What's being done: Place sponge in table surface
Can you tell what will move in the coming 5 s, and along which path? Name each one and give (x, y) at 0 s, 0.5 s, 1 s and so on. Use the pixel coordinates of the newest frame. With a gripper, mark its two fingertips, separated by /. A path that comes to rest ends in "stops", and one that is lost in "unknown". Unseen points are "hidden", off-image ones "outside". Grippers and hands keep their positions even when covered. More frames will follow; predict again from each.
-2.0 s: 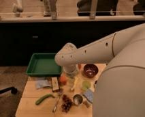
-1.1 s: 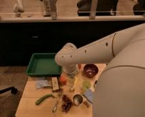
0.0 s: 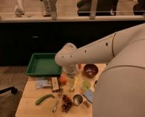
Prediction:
robot's right gripper: (77, 72)/(73, 88) (77, 72)/(73, 88) (77, 72)/(73, 88) (77, 72)/(73, 88) (79, 72)/(73, 87) (83, 73)/(74, 87) (85, 76)/(76, 91) (88, 79)/(79, 94) (92, 83)/(82, 97) (95, 87)/(85, 101) (96, 88)/(85, 102)

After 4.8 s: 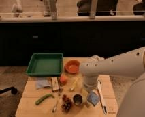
blue sponge: (92, 97) (92, 97) (92, 97) (92, 97) (92, 97) (92, 97) (92, 97) (93, 97) (94, 97) (94, 95) (91, 93)
robot's right gripper: (96, 88)/(85, 102) (96, 88)/(86, 102) (96, 89)/(86, 102) (97, 90)/(87, 103) (97, 90)/(87, 104) (97, 91)/(88, 104) (96, 91)/(88, 104) (93, 95)/(90, 100) (92, 97)/(92, 98) (92, 96)/(92, 97) (91, 93)/(91, 94)

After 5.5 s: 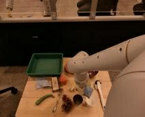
blue sponge: (87, 90) (81, 88) (73, 87) hidden hidden hidden hidden hidden hidden hidden hidden
robot's right gripper: (86, 91)/(86, 92) (80, 89)/(79, 90) (73, 87)/(73, 89) (66, 87)/(66, 88) (62, 86)/(62, 87) (58, 88)/(58, 89) (56, 89)/(56, 90) (56, 89)/(56, 90) (56, 90)/(56, 91) (54, 92)/(54, 93) (48, 95)/(48, 96)

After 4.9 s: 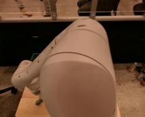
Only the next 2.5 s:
blue sponge: hidden hidden hidden hidden (29, 101) (26, 103)
robot's right gripper: (49, 94)/(49, 95) (44, 98)/(44, 99) (39, 100)/(39, 101) (35, 100)/(36, 101) (33, 100)/(33, 101) (30, 102)/(30, 103)

